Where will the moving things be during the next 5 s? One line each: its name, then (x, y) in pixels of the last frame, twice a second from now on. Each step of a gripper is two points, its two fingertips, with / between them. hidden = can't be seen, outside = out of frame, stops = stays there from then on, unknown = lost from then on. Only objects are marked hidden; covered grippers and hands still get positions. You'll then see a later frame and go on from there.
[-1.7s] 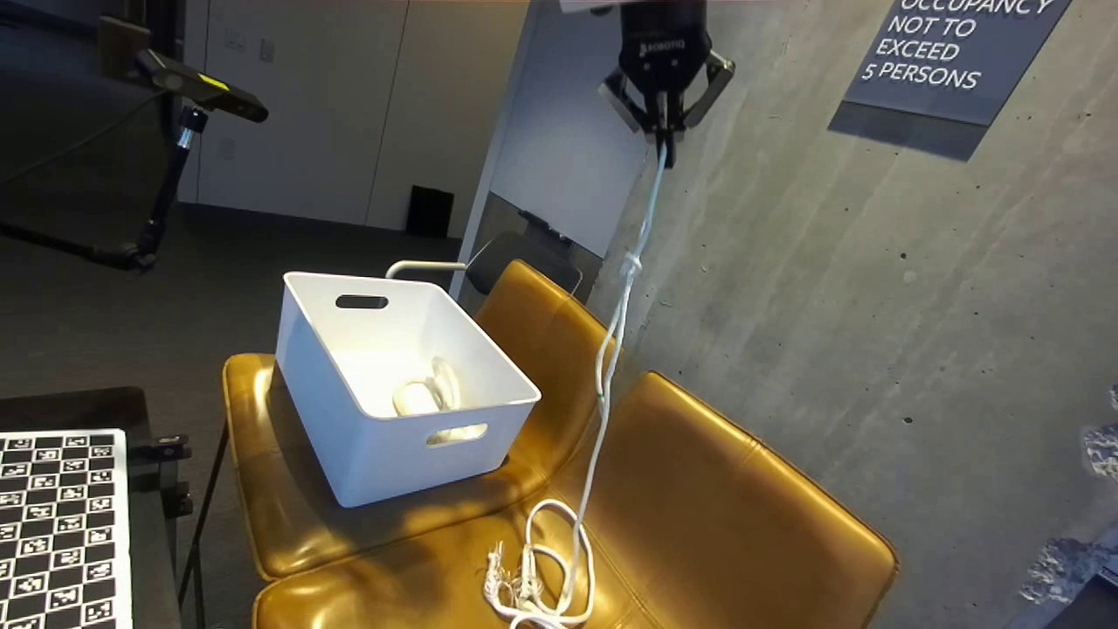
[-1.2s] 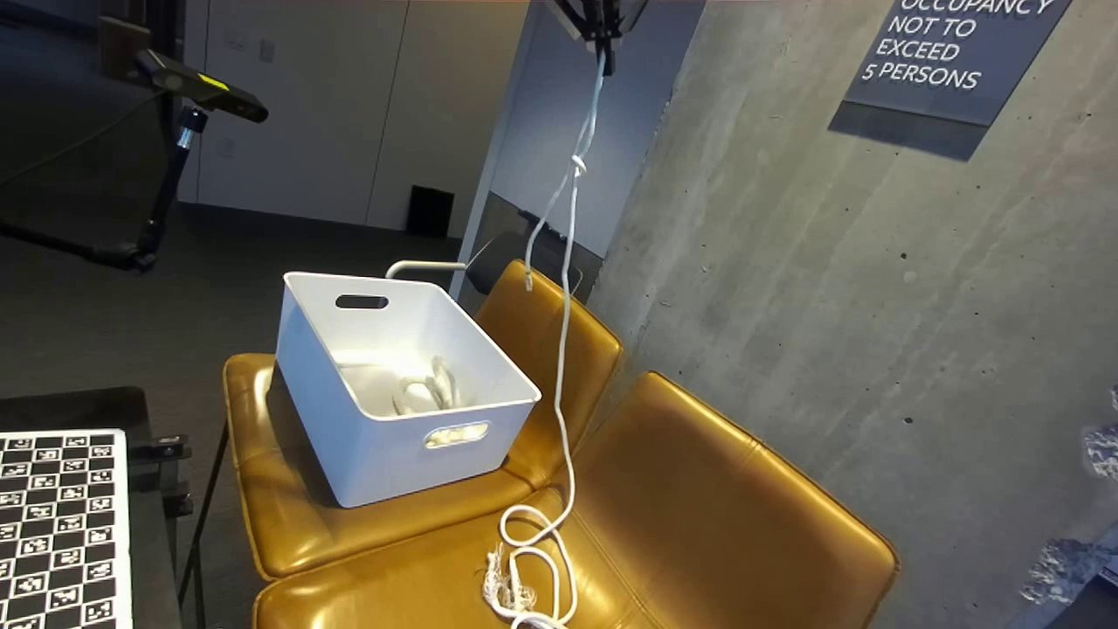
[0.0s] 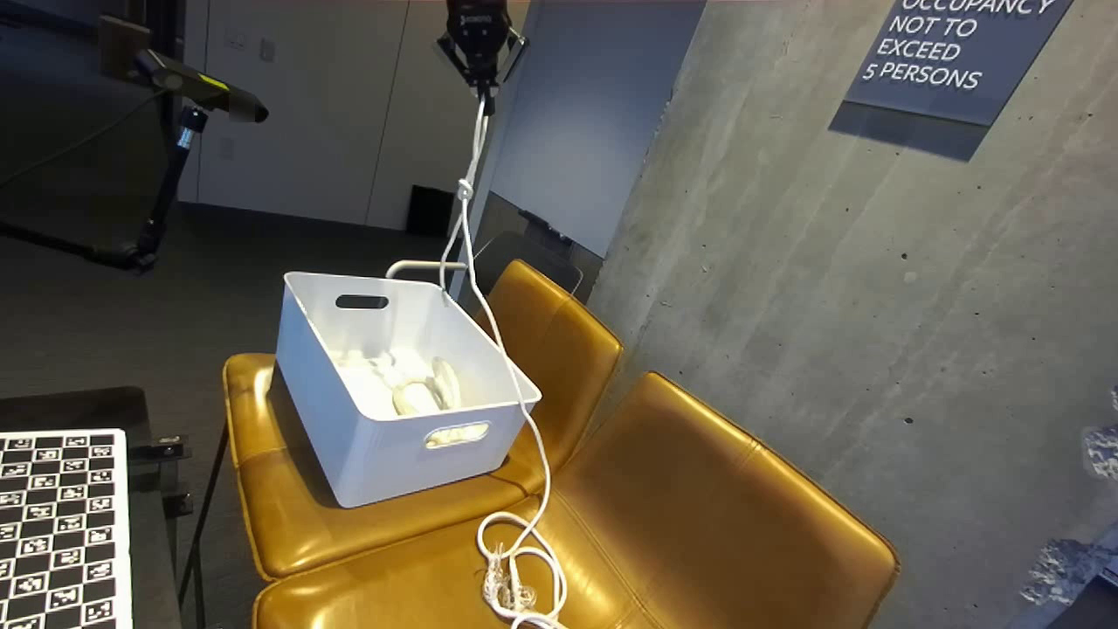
white knotted rope: (494, 332) (497, 405) (498, 419) stops
gripper: (491, 115)/(489, 115) (448, 172)/(436, 171) (485, 238)/(439, 232) (526, 337)/(460, 310) (551, 400)/(479, 367) (595, 460)/(520, 441) (623, 435)/(556, 443) (593, 454)/(533, 474) (557, 437)/(502, 459) (559, 445)/(504, 467) (578, 443)/(525, 467)

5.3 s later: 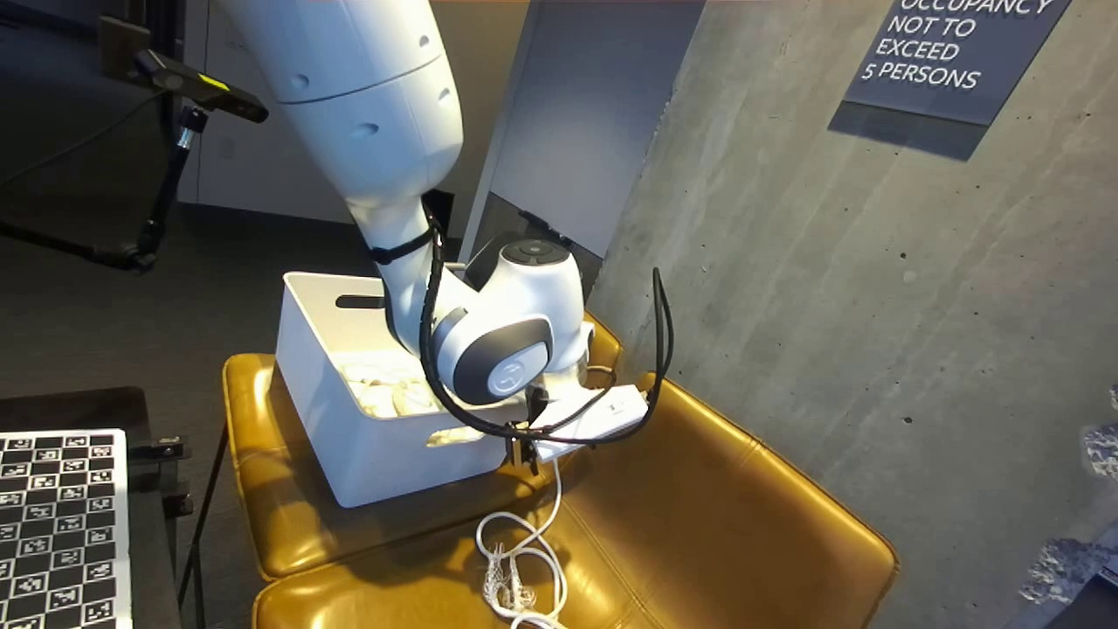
gripper: (588, 446)/(536, 470) (592, 449)/(542, 473) (580, 458)/(555, 470) (562, 470)/(560, 470) (563, 461)/(537, 474) (572, 433)/(526, 457) (582, 438)/(536, 466) (564, 438)/(516, 465) (543, 431)/(500, 455) (534, 443)/(517, 453) (553, 426)/(551, 427)

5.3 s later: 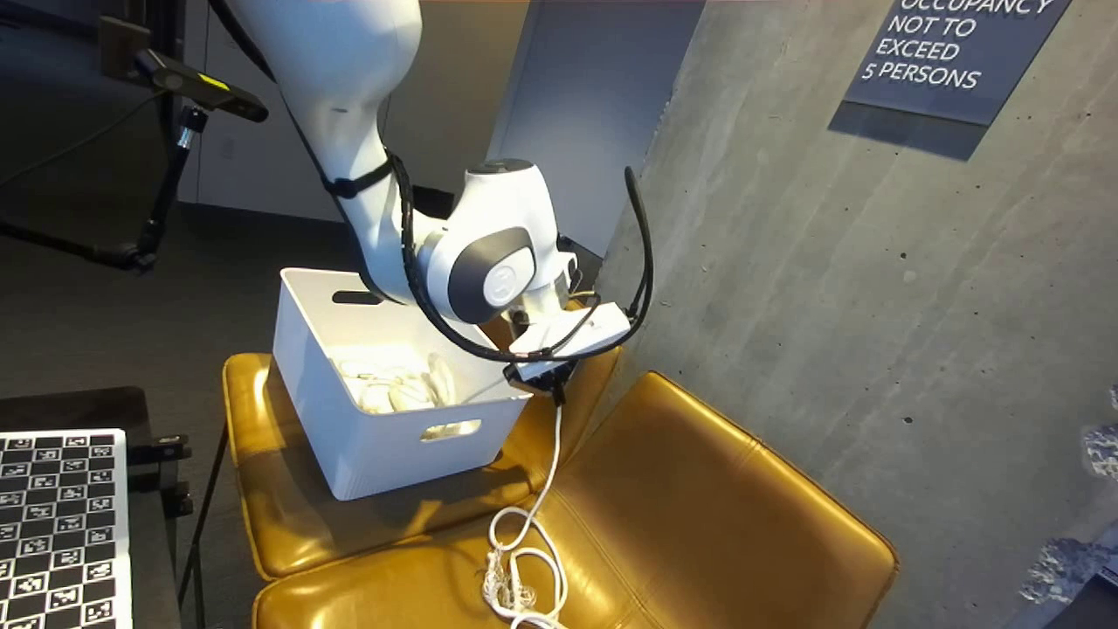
white knotted rope: (493, 412) (481, 341) (447, 286) (388, 265) (376, 280) (389, 300) (395, 347) (398, 383) stops
white looped rope: (535, 585) (534, 582) (528, 563) (516, 543) stops
gripper: (559, 401)/(558, 402) (541, 271)/(539, 272) (475, 137)/(473, 138) (363, 83)/(361, 84) (385, 129)/(383, 130) (426, 186)/(424, 187) (432, 197)/(420, 198) (466, 219)/(418, 221) (483, 270)/(416, 271) (498, 343)/(430, 340) (522, 393)/(460, 388)

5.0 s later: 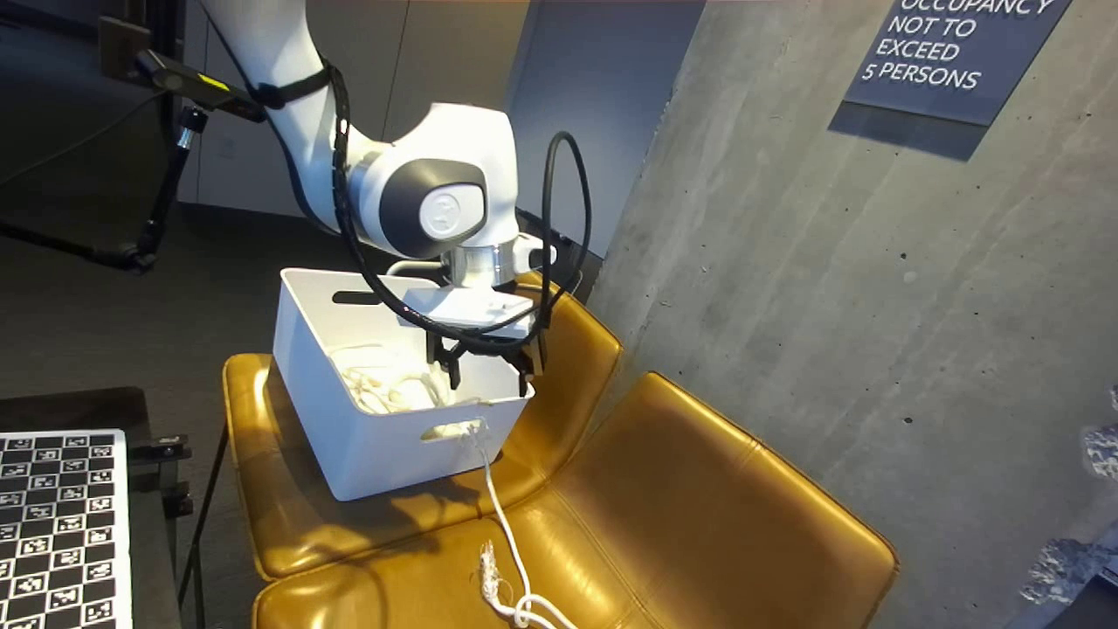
gripper: (522, 393)/(460, 388) (535, 408)/(479, 403) (515, 405)/(492, 403) (509, 394)/(505, 394) (500, 322)/(496, 322) (441, 286)/(436, 286) (453, 283)/(418, 283) (494, 320)/(431, 317) (541, 411)/(468, 400) (524, 470)/(453, 455) (511, 505)/(440, 488)

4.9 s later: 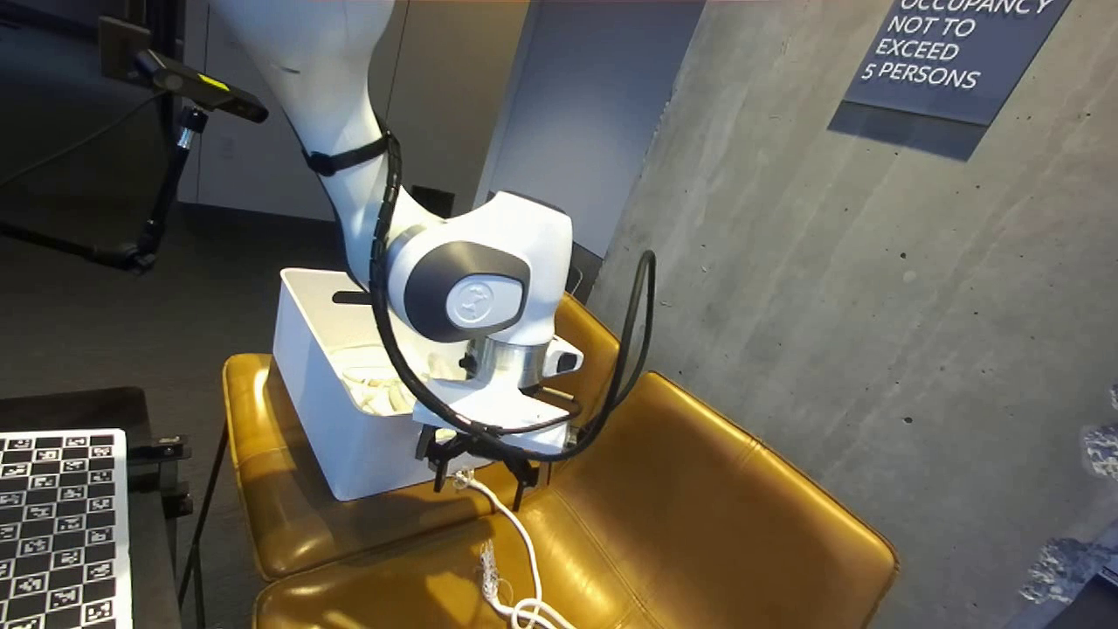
white frayed rope: (521, 601) (521, 601) (521, 601) (521, 601) (521, 601) (521, 602) (523, 602) (527, 579) (517, 440) (467, 295) (427, 249)
gripper: (515, 506)/(444, 490) (515, 482)/(445, 469) (523, 535)/(452, 536) (531, 565)/(466, 586) (521, 562)/(462, 587) (505, 584)/(469, 599) (497, 608)/(495, 609) (503, 538)/(501, 538) (530, 355)/(528, 355) (502, 177)/(500, 177) (414, 116)/(412, 116)

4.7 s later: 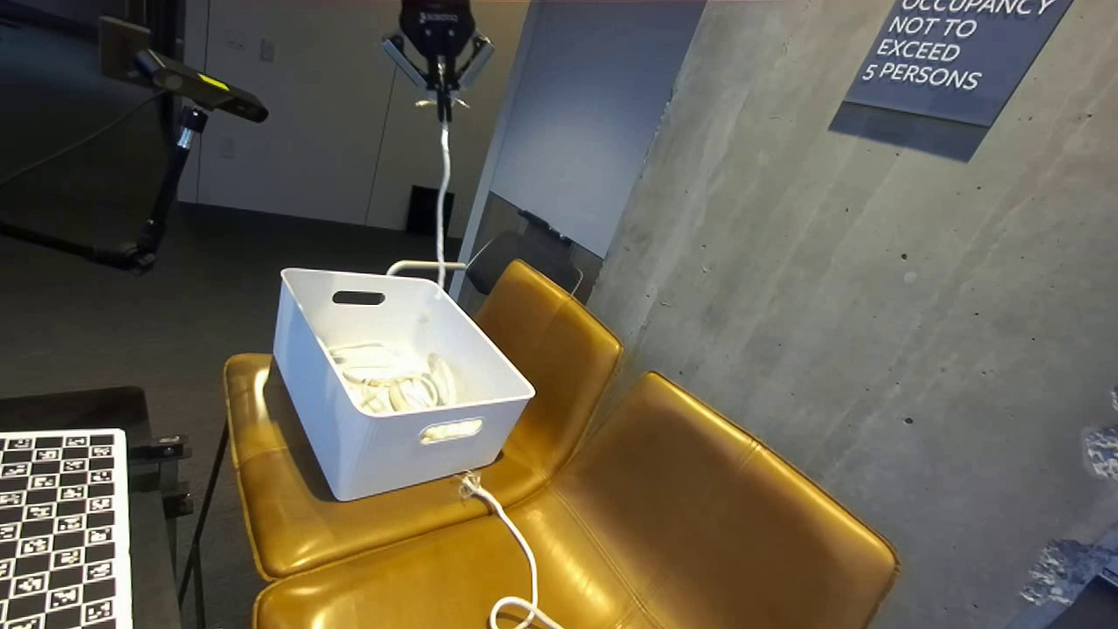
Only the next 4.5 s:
white frayed rope: (437, 236) (418, 261) (413, 298) (419, 328) (419, 359) (405, 391) stops
gripper: (447, 120)/(445, 120) (419, 148)/(417, 148) (434, 219)/(432, 219) (447, 239)/(445, 239) (461, 266)/(449, 265) (503, 288)/(451, 282) (527, 369)/(447, 357) (537, 480)/(454, 460) (562, 559)/(482, 541) (564, 627)/(489, 608)

